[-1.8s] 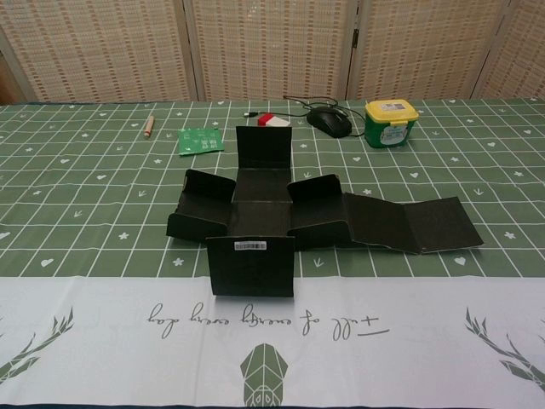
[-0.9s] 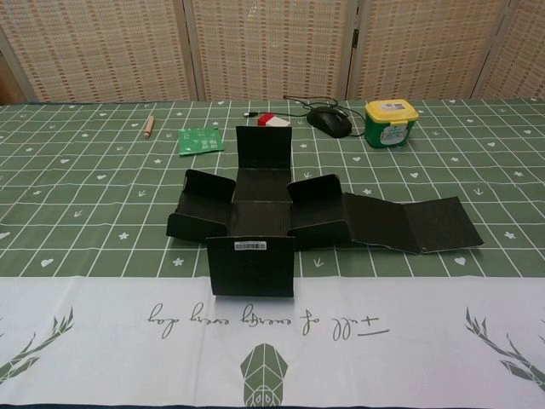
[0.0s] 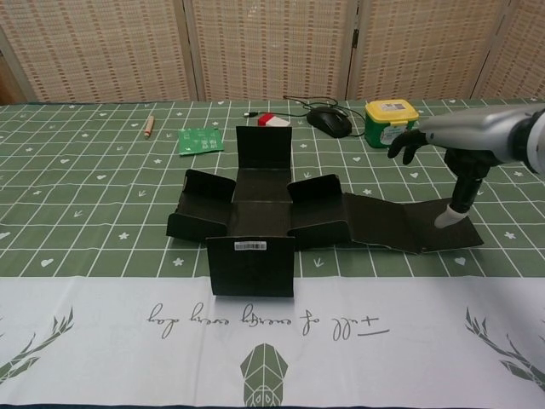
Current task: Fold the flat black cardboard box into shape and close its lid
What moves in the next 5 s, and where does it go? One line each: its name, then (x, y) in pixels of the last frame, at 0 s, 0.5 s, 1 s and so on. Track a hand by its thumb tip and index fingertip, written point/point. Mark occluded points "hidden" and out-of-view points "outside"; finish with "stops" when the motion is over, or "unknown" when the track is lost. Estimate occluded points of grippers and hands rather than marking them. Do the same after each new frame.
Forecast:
black cardboard box: (294, 216) (294, 216) (294, 216) (292, 218) (288, 219) (282, 221) (281, 224) (276, 230) (270, 232) (262, 235) (254, 239)
left robot hand: outside outside outside outside outside (72, 208)/(98, 145) (102, 221)/(137, 145) (136, 238)/(175, 153) (162, 248)/(195, 155) (184, 250)/(209, 156) (195, 253)/(215, 168)
right robot hand: (436, 225)/(389, 156) (411, 240)/(369, 176) (398, 250)/(360, 186) (392, 255)/(353, 191) (388, 254)/(349, 193) (383, 254)/(344, 193) (384, 255)/(344, 194) (380, 258)/(339, 196) (370, 246)/(323, 185) (355, 223)/(294, 170) (339, 209)/(264, 167)

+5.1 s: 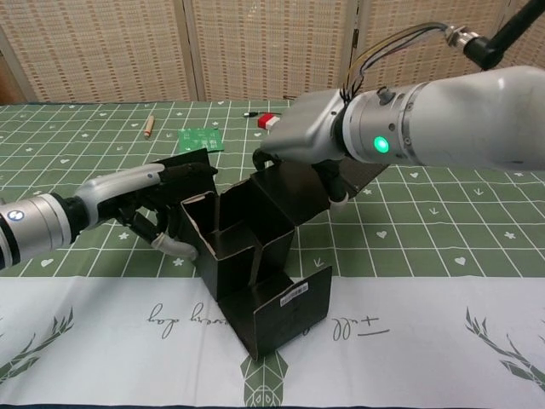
black cardboard box: (253, 239) (248, 243) (244, 243) (242, 242) (237, 236) (222, 212) (201, 172) (185, 126) (189, 124) (189, 148) (192, 177)
left robot hand: (196, 255)/(216, 171) (195, 256)/(216, 179) (203, 261)/(219, 188) (212, 261)/(218, 197) (210, 258)/(220, 199) (193, 232)/(202, 177) (171, 182)/(179, 142) (157, 119)/(160, 100) (163, 116)/(167, 96) (172, 154)/(176, 115) (181, 202)/(186, 145)
right robot hand: (336, 208)/(258, 167) (324, 204)/(240, 168) (316, 201)/(230, 168) (304, 199)/(220, 166) (295, 193)/(220, 156) (316, 168)/(240, 101) (347, 159)/(279, 62) (358, 168)/(311, 51) (308, 156)/(272, 31) (264, 151)/(217, 32) (252, 187)/(188, 101)

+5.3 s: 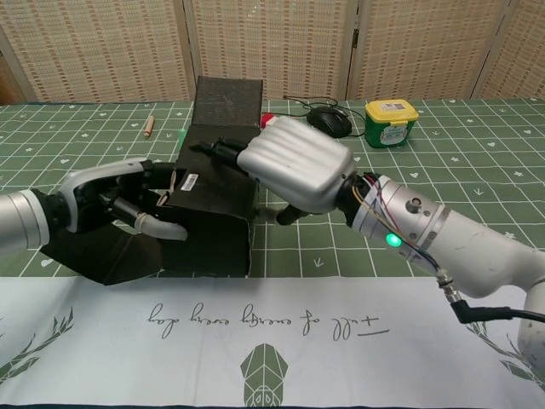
black cardboard box: (196, 200) (196, 216) (198, 218) (202, 218) (204, 217) (206, 215) (207, 218) (209, 211) (211, 196) (219, 193) (222, 198)
left robot hand: (186, 234)/(194, 170) (182, 256)/(194, 189) (181, 267)/(195, 190) (181, 272)/(196, 195) (181, 275)/(198, 192) (183, 277)/(198, 189) (184, 277)/(197, 187) (185, 270)/(196, 183) (190, 262)/(198, 178) (198, 251)/(204, 166) (167, 230)/(183, 141)
right robot hand: (253, 213)/(190, 147) (249, 229)/(184, 170) (243, 243)/(175, 193) (242, 250)/(185, 222) (245, 253)/(192, 229) (246, 256)/(196, 235) (240, 259)/(194, 242) (238, 250)/(189, 230) (249, 227)/(181, 199) (294, 212)/(219, 154) (342, 237)/(297, 142)

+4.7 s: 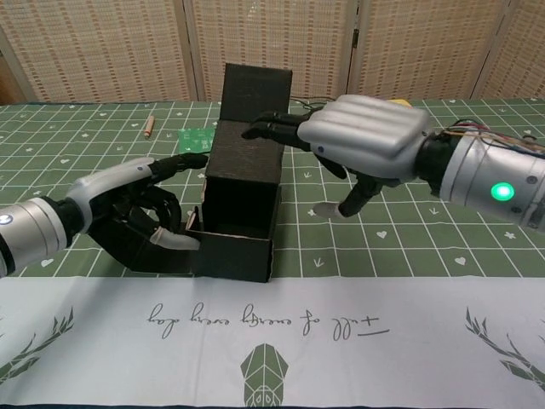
black cardboard box: (223, 194) (221, 201) (221, 202) (217, 201) (203, 189) (223, 136) (242, 94) (246, 118) (237, 134) (237, 157) (239, 174)
left robot hand: (199, 245)/(207, 159) (146, 220)/(168, 129) (118, 175)/(127, 84) (91, 157)/(96, 63) (74, 153)/(74, 58) (51, 151)/(42, 57) (62, 145)/(49, 63) (131, 123)/(132, 58) (151, 145)/(156, 48) (176, 173)/(198, 80) (189, 203)/(229, 130)
right robot hand: (314, 209)/(243, 135) (360, 256)/(334, 147) (309, 270)/(306, 182) (256, 268)/(261, 190) (235, 247)/(247, 176) (259, 195)/(279, 134) (283, 159)/(308, 100) (273, 186)/(296, 118) (266, 205)/(286, 134) (261, 226)/(276, 155) (268, 241)/(275, 166)

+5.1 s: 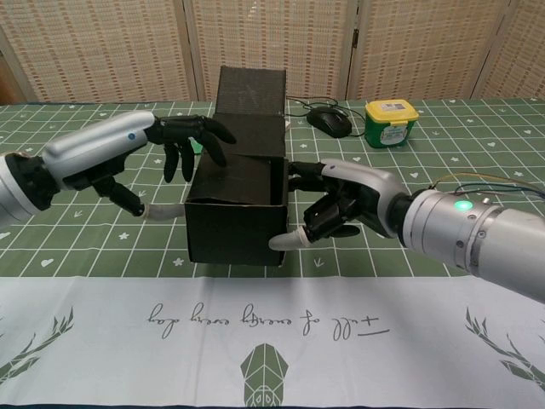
black cardboard box: (239, 177) (242, 204) (245, 215) (247, 215) (253, 204) (243, 191) (227, 195) stops
left robot hand: (191, 210)/(235, 141) (185, 265)/(232, 191) (188, 283)/(223, 211) (187, 283)/(222, 212) (183, 274)/(223, 195) (159, 247)/(218, 144) (127, 208)/(171, 98) (120, 215)/(151, 115) (136, 252)/(159, 170) (176, 263)/(186, 184) (197, 265)/(198, 187)
right robot hand: (270, 244)/(275, 168) (274, 268)/(274, 192) (280, 284)/(277, 204) (283, 287)/(280, 206) (286, 279)/(285, 199) (273, 266)/(275, 189) (259, 267)/(257, 187) (304, 241)/(292, 153) (401, 145)/(383, 45) (444, 113)/(428, 9) (460, 114)/(445, 12)

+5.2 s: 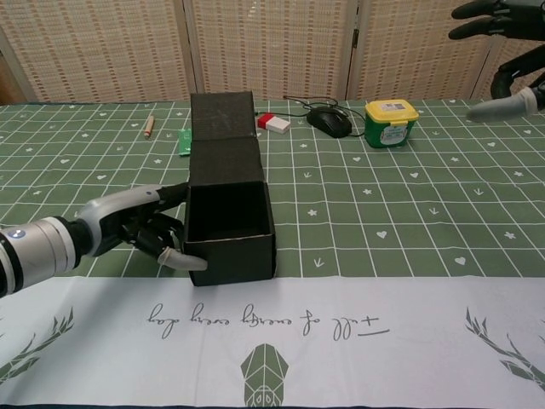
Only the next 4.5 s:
black cardboard box: (228, 197) (234, 195) (239, 164) (269, 158) (268, 157) (257, 171) (250, 205) (245, 232) (245, 240) (237, 238)
left robot hand: (206, 266)/(203, 188) (210, 265)/(207, 194) (204, 238)/(207, 160) (227, 244)/(232, 153) (233, 253)/(238, 165) (226, 255)/(230, 173) (219, 258)/(222, 180) (213, 264)/(215, 188) (207, 269)/(212, 193) (202, 270)/(207, 191)
right robot hand: (467, 114)/(452, 14) (452, 124)/(445, 55) (399, 89)/(387, 105) (310, 77)/(294, 99) (271, 70)/(255, 82) (277, 141)/(233, 86) (310, 227)/(222, 126) (338, 269)/(228, 177) (316, 278)/(220, 187) (297, 268)/(216, 179)

